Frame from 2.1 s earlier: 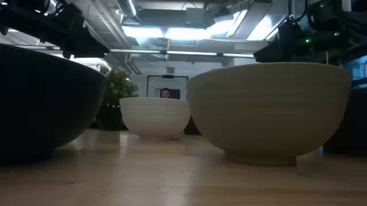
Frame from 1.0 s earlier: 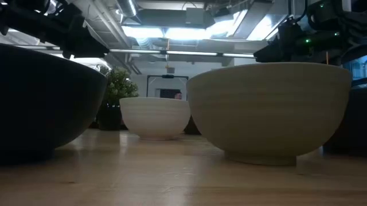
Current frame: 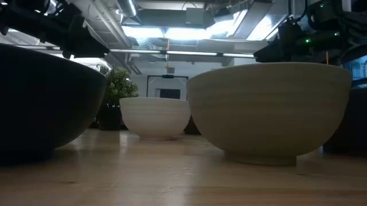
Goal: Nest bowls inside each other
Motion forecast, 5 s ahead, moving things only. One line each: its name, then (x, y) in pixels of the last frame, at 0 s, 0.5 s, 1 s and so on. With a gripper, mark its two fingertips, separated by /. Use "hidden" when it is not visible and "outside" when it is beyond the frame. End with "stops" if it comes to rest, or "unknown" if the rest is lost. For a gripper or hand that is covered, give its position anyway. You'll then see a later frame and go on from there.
robot's right gripper: (253, 56)/(254, 60) (253, 56)/(254, 60) (253, 56)/(254, 60) (253, 56)/(254, 60) (252, 55)/(254, 60) (252, 55)/(255, 60) (254, 52)/(257, 61) (277, 52)/(281, 58) (289, 77)/(300, 80) (294, 96)/(307, 99) (299, 111)/(313, 111)

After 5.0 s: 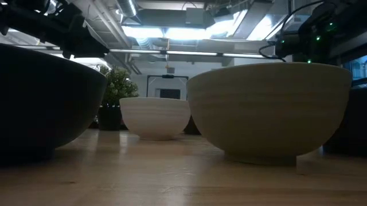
white ribbed bowl: hidden hidden hidden hidden hidden hidden (220, 67) (178, 68) (160, 96) (157, 113) (157, 113)
robot's right gripper: (299, 111)/(313, 111) (300, 117)/(311, 116) (300, 116)/(303, 116) (299, 115)/(300, 115) (289, 107)/(289, 107) (264, 83)/(265, 83) (223, 65)/(223, 66) (181, 72)/(182, 72) (172, 85)/(173, 86) (172, 85)/(173, 87) (191, 91)/(195, 95)

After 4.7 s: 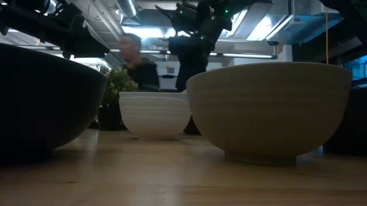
beige ribbed bowl: (269, 112) (269, 112) (269, 112) (269, 112) (269, 112) (269, 112) (269, 112) (269, 112) (270, 112) (273, 112) (276, 112)
robot's right gripper: (178, 89)/(181, 92) (192, 91)/(196, 95) (192, 92)/(195, 95) (203, 108)/(205, 110) (205, 86)/(204, 88) (233, 78)/(228, 87) (245, 74)/(238, 86) (251, 93)/(243, 101) (247, 96)/(243, 102) (247, 107)/(242, 111) (245, 111)/(245, 112)

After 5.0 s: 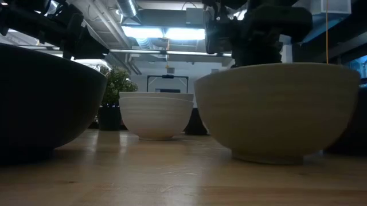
beige ribbed bowl: (276, 112) (223, 67) (182, 48) (169, 64) (163, 90) (161, 101) stops
robot's right gripper: (245, 111)/(245, 112) (219, 82)/(219, 82) (182, 50)/(182, 50) (175, 76)/(175, 76) (169, 77)/(170, 79) (171, 74)/(173, 81) (189, 44)/(190, 51) (225, 24)/(225, 35) (284, 48)/(277, 63) (314, 79)/(303, 96) (322, 87)/(311, 104)

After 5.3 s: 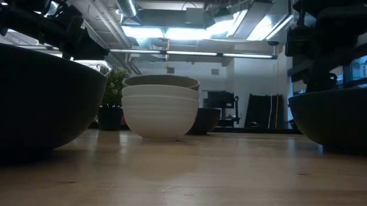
dark green bowl: (346, 120) (346, 120) (346, 120) (342, 112) (311, 94) (243, 72) (185, 56) (172, 67) (170, 77) (169, 82) (169, 88)
robot's right gripper: (313, 82)/(307, 101) (318, 87)/(312, 105) (338, 116)/(331, 125) (330, 121)/(330, 122) (302, 93)/(302, 93) (228, 54)/(228, 54) (182, 73)/(182, 73) (173, 74)/(173, 74) (173, 87)/(173, 87) (171, 80)/(171, 85) (159, 41)/(160, 48)

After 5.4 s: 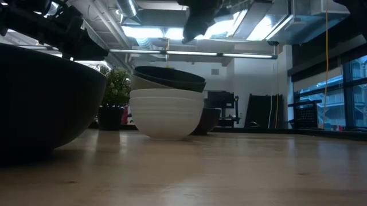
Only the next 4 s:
robot's left gripper: (105, 59)/(108, 55) (104, 60)/(108, 56) (102, 64)/(105, 61) stops
robot's right gripper: (183, 37)/(183, 43) (187, 43)/(186, 49) (205, 70)/(205, 75) (216, 90)/(217, 93) (215, 88)/(217, 94) (212, 86)/(215, 92) (216, 107)/(215, 107) (215, 107)/(211, 104) (214, 118)/(210, 115)

